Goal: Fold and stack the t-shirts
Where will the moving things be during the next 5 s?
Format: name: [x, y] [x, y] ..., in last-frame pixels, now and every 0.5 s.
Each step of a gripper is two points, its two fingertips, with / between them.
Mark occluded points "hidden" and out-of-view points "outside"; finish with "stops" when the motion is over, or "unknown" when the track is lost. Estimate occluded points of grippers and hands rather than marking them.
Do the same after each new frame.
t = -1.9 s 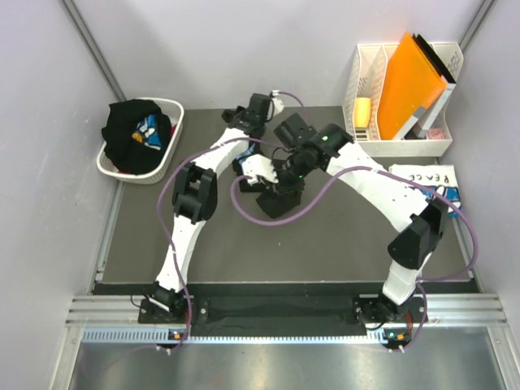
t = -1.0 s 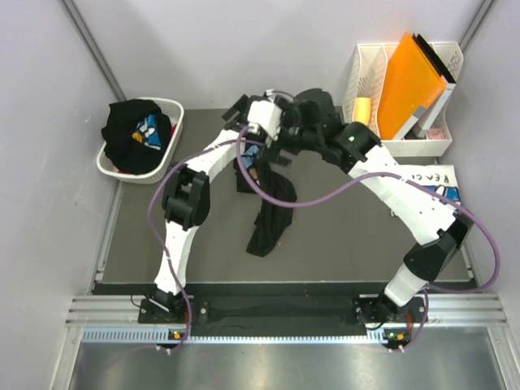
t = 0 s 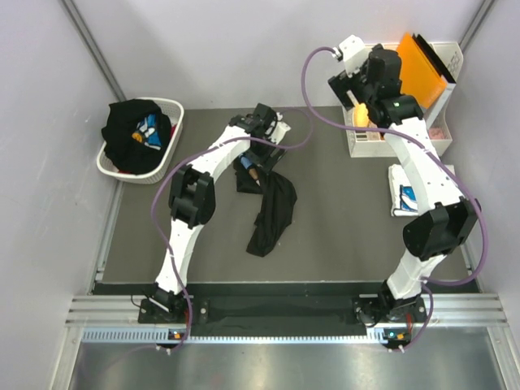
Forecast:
black t-shirt with blue and brown print: [266, 187] [266, 187] [270, 191] [278, 202] [285, 211] [285, 212] [285, 212] [285, 212] [285, 211] [304, 181] [313, 171]
robot's left gripper: [253, 161]/[269, 173] [263, 176]/[263, 176] [268, 187]/[268, 187] [301, 195]/[299, 204] [270, 176]/[272, 200] [218, 151]/[232, 173] [215, 151]/[229, 173] [214, 153]/[228, 174] [212, 156]/[225, 178] [214, 158]/[228, 181] [218, 159]/[230, 182]
robot's right gripper: [346, 91]/[375, 71] [351, 90]/[381, 70] [354, 91]/[384, 71] [351, 94]/[381, 74] [345, 97]/[374, 81] [323, 138]/[344, 125] [314, 156]/[330, 146] [313, 166]/[325, 158] [319, 148]/[319, 148] [348, 45]/[348, 45] [368, 26]/[369, 26]

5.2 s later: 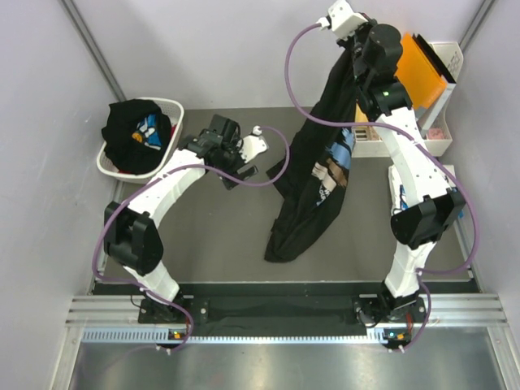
black t-shirt with blue and brown print: [317, 167] [317, 167] [317, 168] [317, 168] [317, 168] [308, 172] [287, 175] [264, 177] [254, 173] stops
robot's left gripper: [226, 160]/[238, 183] [266, 164]/[274, 185] [281, 165]/[287, 187] [283, 173]/[288, 194] [286, 185]/[286, 185] [257, 176]/[257, 176] [193, 146]/[193, 146] [179, 144]/[179, 144] [164, 143]/[166, 146] [157, 135]/[172, 154] [171, 132]/[187, 151]
robot's right gripper: [372, 21]/[372, 21] [372, 31]/[372, 31] [373, 33]/[374, 33] [373, 33]/[374, 33] [373, 31]/[374, 31] [370, 39]/[370, 39] [356, 60]/[356, 60] [315, 79]/[315, 79] [298, 65]/[318, 46] [303, 86]/[324, 65] [294, 94]/[313, 69]

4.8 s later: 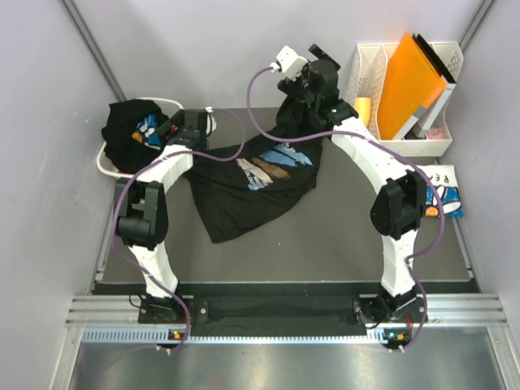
black t-shirt with blue and brown print: [254, 176] [253, 178] [252, 180] [252, 180] [252, 180] [252, 180] [252, 180] [252, 179] [252, 175] [253, 170] [253, 166]
robot's left gripper: [158, 131]/[174, 149] [186, 135]/[202, 154] [190, 141]/[205, 161] [201, 165]/[212, 188] [223, 201]/[225, 223] [226, 218]/[226, 239] [222, 232]/[222, 251] [223, 230]/[224, 242] [219, 229]/[219, 229] [196, 172]/[196, 172] [192, 172]/[192, 172]
robot's right gripper: [300, 81]/[322, 58] [287, 121]/[298, 93] [293, 165]/[294, 138] [319, 202]/[316, 177] [308, 186]/[309, 164] [314, 176]/[318, 154] [314, 172]/[318, 151] [313, 168]/[318, 148] [315, 168]/[320, 147] [315, 180]/[318, 158] [308, 195]/[311, 173]

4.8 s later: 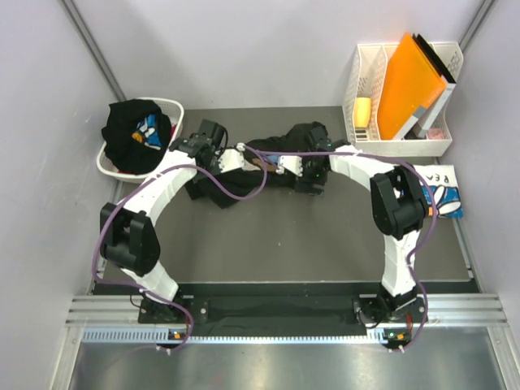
black t-shirt with blue and brown print: [253, 167] [253, 164] [253, 162] [260, 155] [272, 140] [257, 140] [218, 159] [213, 159] stops
robot's left gripper: [194, 172]/[194, 172] [191, 172]/[191, 172] [191, 170]/[191, 170] [189, 141]/[189, 141] [179, 113]/[179, 113] [164, 80]/[164, 80] [139, 81]/[139, 81] [154, 91]/[154, 91] [149, 95]/[149, 95] [154, 100]/[154, 100] [159, 101]/[159, 101]
robot's right gripper: [312, 194]/[314, 172] [302, 185]/[306, 165] [306, 165]/[306, 164] [333, 112]/[334, 112] [344, 118]/[344, 117] [352, 86]/[358, 73] [360, 117]/[373, 89] [309, 147]/[316, 129] [267, 164]/[271, 150] [265, 157]/[270, 142] [261, 164]/[265, 149]

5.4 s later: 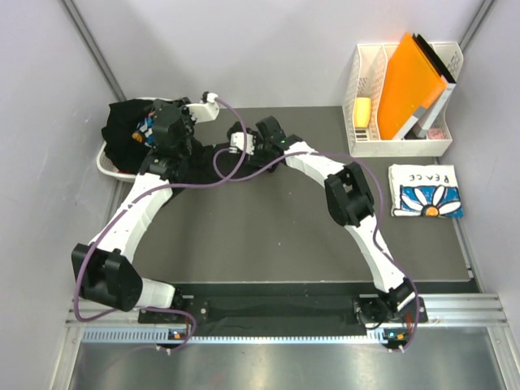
black t-shirt with blue and brown print: [214, 160] [227, 158] [241, 158] [259, 162] [260, 162] [260, 162] [259, 162] [259, 162] [258, 163] [262, 167] [263, 171]
robot's left gripper: [158, 101]/[158, 101] [159, 101]/[159, 101] [163, 108]/[163, 108] [169, 113]/[169, 113] [172, 117]/[172, 117] stops
robot's right gripper: [260, 161]/[262, 146] [264, 154]/[264, 154] [313, 139]/[313, 138] [331, 173]/[334, 154] [309, 158]/[314, 138] [302, 195]/[305, 176] [301, 188]/[303, 170] [302, 190]/[303, 177] [305, 186]/[305, 185] [316, 176]/[316, 176] [313, 188]/[313, 187]

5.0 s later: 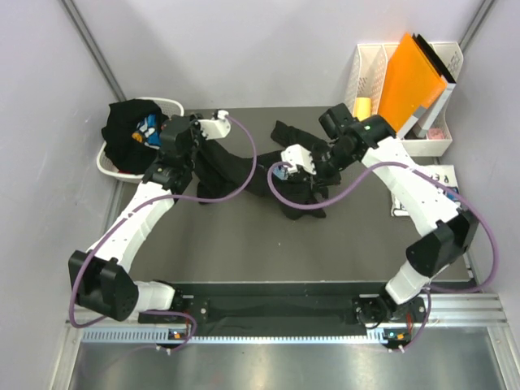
black t-shirt with blue and brown print: [263, 171] [270, 180] [265, 175] [265, 174] [265, 174] [265, 174] [265, 174] [264, 173] [287, 153] [296, 132] [277, 103]
robot's left gripper: [176, 117]/[176, 117] [181, 116]/[181, 116] [179, 118]/[179, 118] [179, 119]/[179, 119] [182, 119]/[182, 119] [182, 119]/[182, 119] [182, 119]/[182, 119] [185, 120]/[185, 120] [186, 119]/[186, 119] [183, 113]/[183, 113] [159, 37]/[159, 37]
robot's right gripper: [313, 188]/[313, 187] [309, 193]/[309, 193] [303, 160]/[306, 145] [319, 179]/[323, 157] [325, 223]/[322, 203] [318, 219]/[316, 203] [317, 205]/[317, 205] [348, 143]/[348, 143] [404, 72]/[404, 72] [426, 31]/[426, 30] [433, 16]/[433, 15]

